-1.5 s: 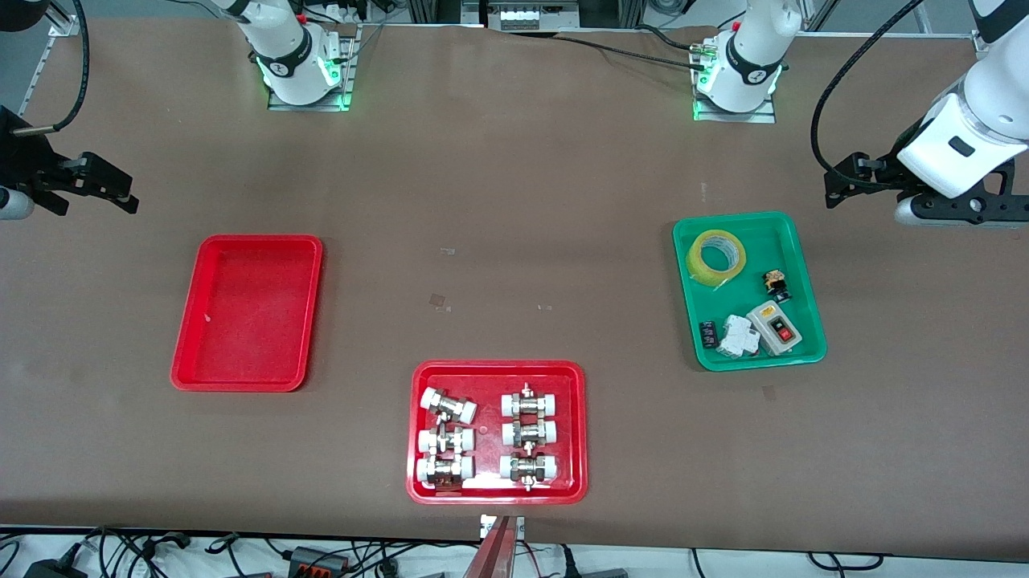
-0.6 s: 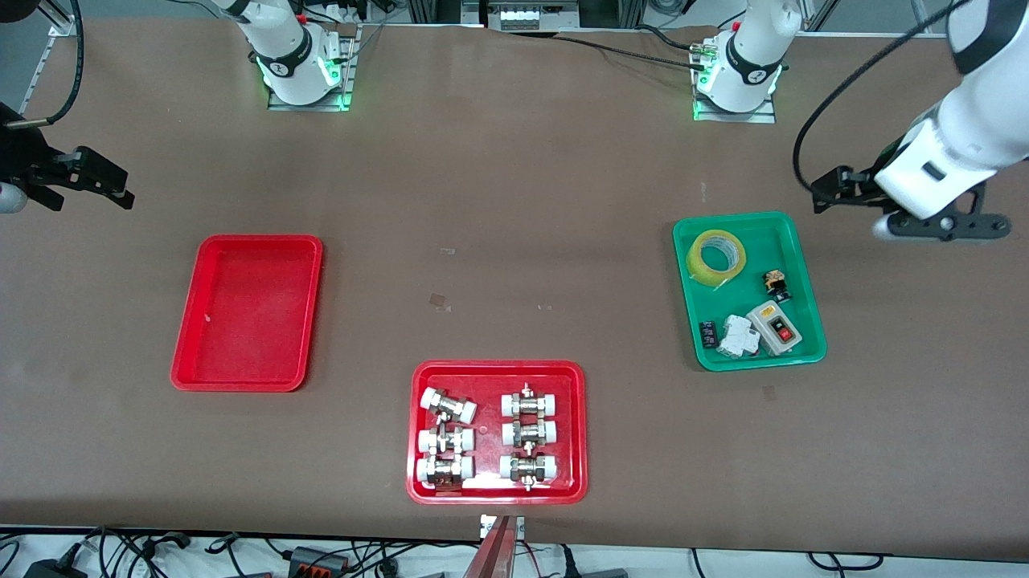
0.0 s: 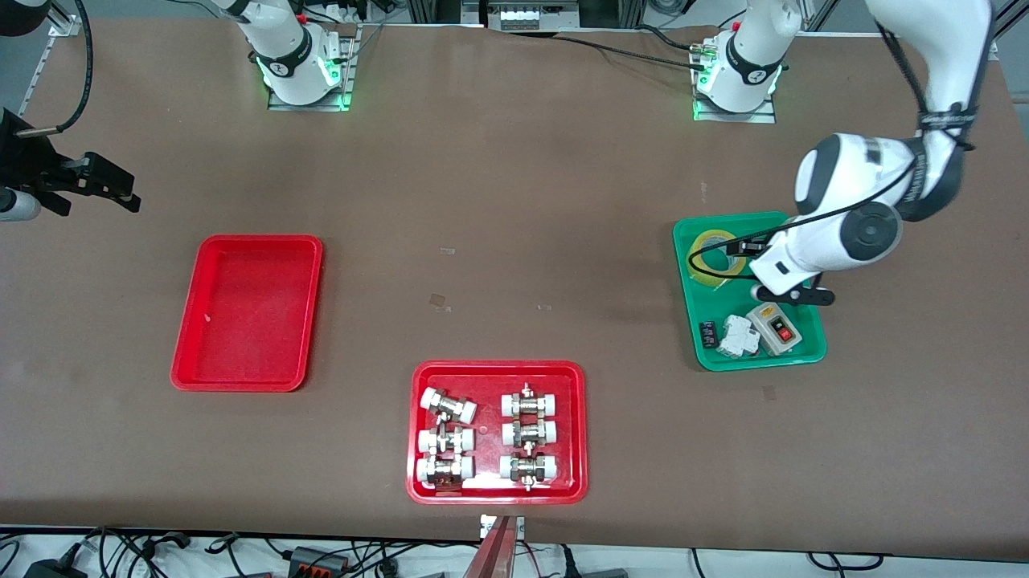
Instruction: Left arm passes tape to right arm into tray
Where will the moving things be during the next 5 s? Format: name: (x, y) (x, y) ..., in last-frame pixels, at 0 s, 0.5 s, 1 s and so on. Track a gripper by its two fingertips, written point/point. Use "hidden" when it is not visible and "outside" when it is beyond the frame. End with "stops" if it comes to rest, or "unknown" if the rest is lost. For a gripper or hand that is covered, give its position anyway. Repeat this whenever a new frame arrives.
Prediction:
yellow tape roll: (715, 257) (715, 257) (715, 257) (720, 252) (740, 228) (653, 228) (539, 270) (498, 299) (490, 305) stops
robot's left gripper: (735, 252)/(782, 254) (718, 254)/(759, 257) (727, 258)/(746, 259) (738, 260)/(748, 260) (775, 231)/(787, 232) (678, 229)/(689, 232) (545, 278)/(555, 280) (517, 305)/(527, 307) stops
robot's right gripper: (69, 210)/(134, 207) (72, 212)/(136, 209) (72, 212)/(136, 209) (73, 213)/(137, 210) (75, 213)/(138, 210) (152, 234)/(208, 225) (293, 264)/(333, 250) (368, 274)/(400, 248) (408, 301)/(434, 269) (443, 311)/(468, 279) (456, 313)/(481, 282)

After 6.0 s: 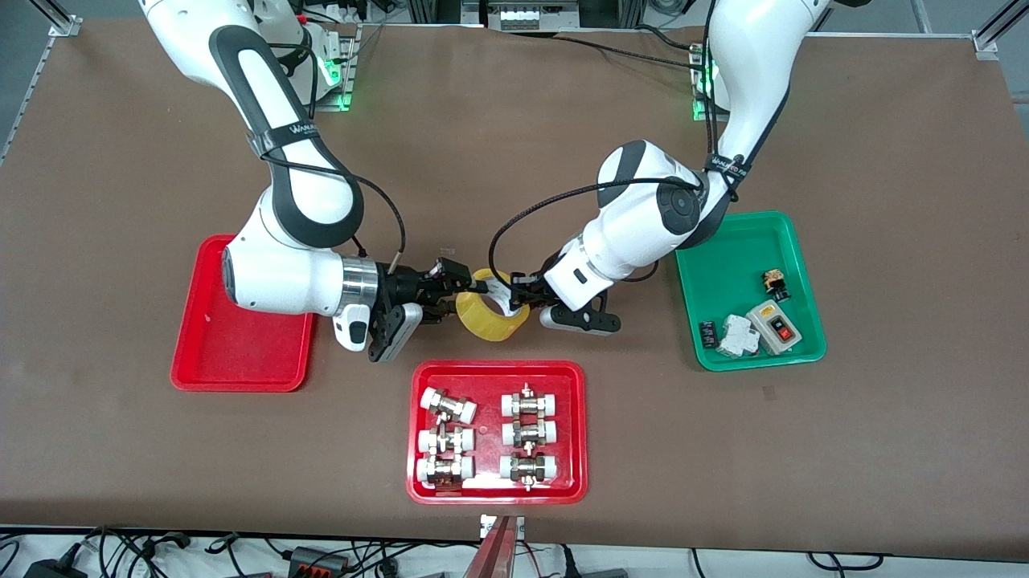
yellow tape roll: (490, 305) (491, 305) (495, 304) (480, 307) (370, 312) (259, 317) (249, 312) (252, 313) (256, 313) (255, 310) (251, 306)
robot's left gripper: (509, 307)/(519, 308) (510, 307)/(520, 308) (514, 308)/(552, 313) (596, 284)/(640, 298) (676, 252)/(720, 275) (743, 223)/(798, 248) (790, 236)/(853, 256) (824, 241)/(894, 246) (823, 240)/(894, 243) (821, 241)/(891, 244) (816, 246)/(885, 250)
robot's right gripper: (470, 307)/(485, 289) (471, 307)/(485, 290) (474, 306)/(488, 288) (464, 312)/(478, 294) (309, 347)/(323, 335) (233, 318)/(240, 312) (238, 307)/(242, 304) (236, 311)/(241, 307) (232, 313)/(242, 305) (235, 315)/(247, 306) (238, 318)/(251, 307)

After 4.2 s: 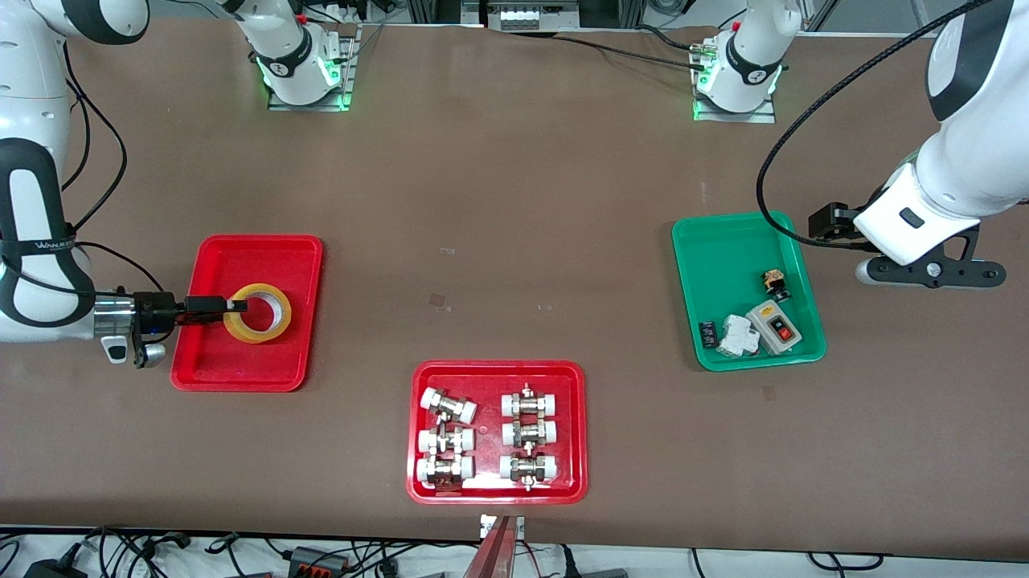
robot's right gripper: (234, 314)/(246, 305) (235, 317)/(247, 307) (237, 318)/(251, 307) (220, 337)/(241, 319) (179, 360)/(218, 334) (168, 318)/(218, 309) (96, 273)/(159, 267) (58, 270)/(126, 271) (49, 247)/(116, 251) (71, 220)/(135, 221) (71, 224)/(136, 224)

